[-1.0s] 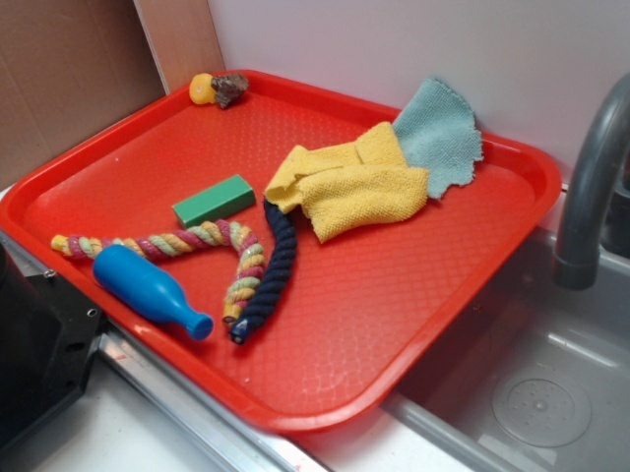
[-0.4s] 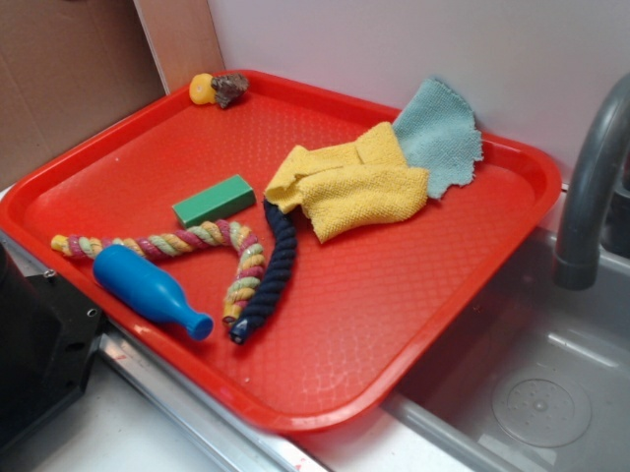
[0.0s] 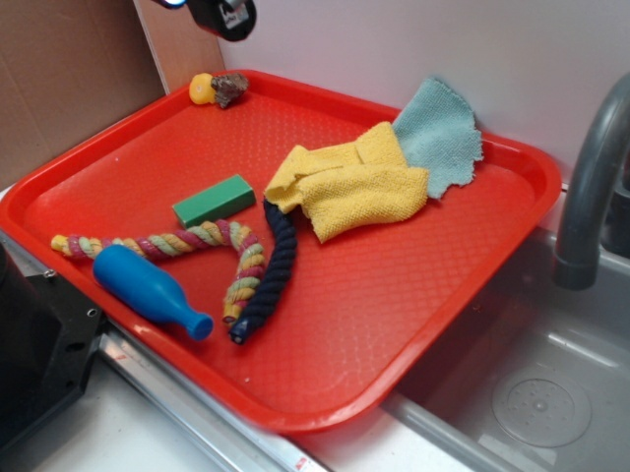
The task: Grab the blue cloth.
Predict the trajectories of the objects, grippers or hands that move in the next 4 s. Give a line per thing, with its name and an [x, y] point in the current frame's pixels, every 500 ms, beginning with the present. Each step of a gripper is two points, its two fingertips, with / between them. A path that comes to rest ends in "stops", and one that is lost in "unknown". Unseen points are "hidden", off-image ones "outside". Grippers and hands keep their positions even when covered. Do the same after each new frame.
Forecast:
light blue cloth: [438, 138] [438, 138] [438, 138] [438, 138] [438, 138] [435, 143] [429, 143] [344, 103] [224, 16]
yellow cloth: [350, 183] [350, 183] [350, 183] [350, 183] [350, 183] [352, 183] [353, 182] [321, 192] [270, 243]
robot's right gripper: [188, 6]/[238, 26] [192, 6]/[241, 26] [329, 54]/[367, 79] [394, 87]/[436, 113] [412, 122]/[463, 150] [412, 140]/[460, 164] [412, 144]/[437, 157] [350, 100]/[365, 106] outside

